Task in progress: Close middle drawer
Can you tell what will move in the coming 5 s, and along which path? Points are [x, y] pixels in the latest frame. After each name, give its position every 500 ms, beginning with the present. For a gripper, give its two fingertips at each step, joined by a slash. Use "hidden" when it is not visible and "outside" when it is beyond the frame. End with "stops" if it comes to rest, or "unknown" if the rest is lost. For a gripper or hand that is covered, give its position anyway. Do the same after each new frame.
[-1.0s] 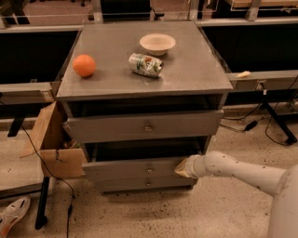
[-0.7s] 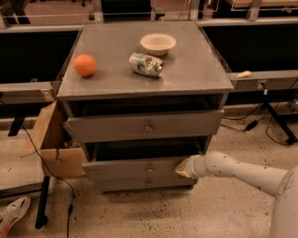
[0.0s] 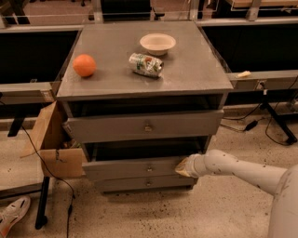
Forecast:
robot gripper: [176, 168]/[176, 170] [176, 168]/[176, 170] [175, 168]/[175, 169] [175, 167]/[175, 169] [174, 166]/[174, 168] [175, 166]/[175, 167] [176, 165]/[176, 166] [176, 164]/[176, 166] stops

